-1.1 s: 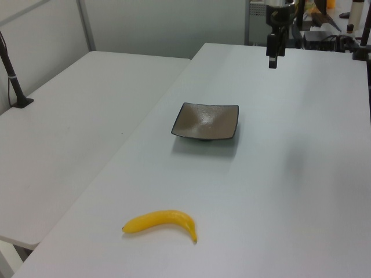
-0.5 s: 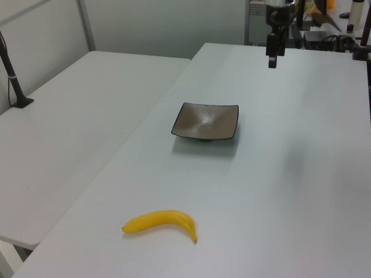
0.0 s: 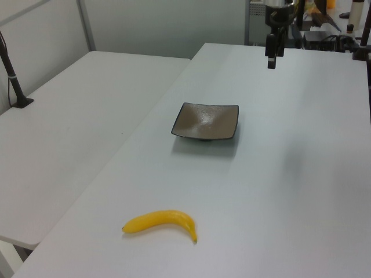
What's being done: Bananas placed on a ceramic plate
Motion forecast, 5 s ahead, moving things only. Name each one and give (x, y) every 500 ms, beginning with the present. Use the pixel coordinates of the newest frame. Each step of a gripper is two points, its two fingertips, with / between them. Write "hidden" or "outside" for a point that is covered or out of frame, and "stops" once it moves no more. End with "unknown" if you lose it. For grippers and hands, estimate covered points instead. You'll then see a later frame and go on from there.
yellow banana: (162, 221) (162, 221) (162, 221) (162, 221) (162, 221) (162, 221) (162, 221) (162, 221) (162, 228) (155, 215) (151, 173)
gripper: (279, 57)/(271, 69) (271, 67)/(263, 78) (250, 86)/(242, 98) (229, 111)/(220, 124) (202, 144)/(194, 158) (181, 172)/(177, 191) (175, 203)/(171, 226) (174, 211)/(170, 233) (172, 221)/(171, 230) (166, 210)/(164, 218) (162, 166)/(159, 173)

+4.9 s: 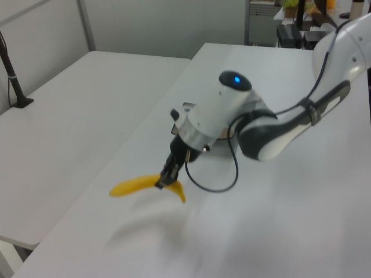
yellow banana: (148, 184) (160, 145) (183, 119) (194, 111) (202, 118) (205, 123) stops
gripper: (161, 180)/(158, 188) (173, 138)/(170, 145) (194, 112)/(192, 119) (205, 105)/(202, 111) (211, 100)/(206, 112) (213, 97)/(205, 114) (233, 88)/(223, 101) (254, 71)/(244, 82) (274, 58)/(266, 67) (275, 59)/(267, 68) (276, 61)/(269, 71)

